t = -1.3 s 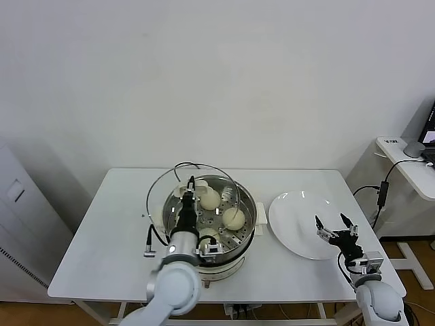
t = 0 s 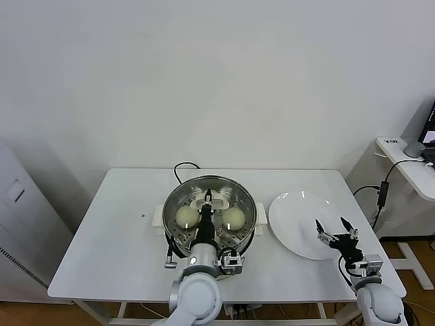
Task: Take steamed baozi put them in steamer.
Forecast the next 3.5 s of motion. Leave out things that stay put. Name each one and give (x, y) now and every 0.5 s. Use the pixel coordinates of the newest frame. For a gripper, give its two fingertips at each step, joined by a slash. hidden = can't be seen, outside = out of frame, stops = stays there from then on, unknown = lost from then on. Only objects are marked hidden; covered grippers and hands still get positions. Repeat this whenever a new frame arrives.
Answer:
robot's left gripper: (208, 190)/(208, 192) (206, 193)/(206, 195) (201, 191)/(205, 204) (193, 174)/(213, 198) (135, 167)/(162, 174) (105, 193)/(132, 194) (97, 212)/(123, 211) (103, 219)/(128, 217)
robot's right gripper: (344, 219)/(320, 220) (344, 221)/(320, 221) (344, 222)/(321, 223) (342, 220)/(319, 221) (346, 216)/(322, 217) (351, 217)/(326, 217) (352, 218)/(327, 218) (353, 222)/(328, 221)

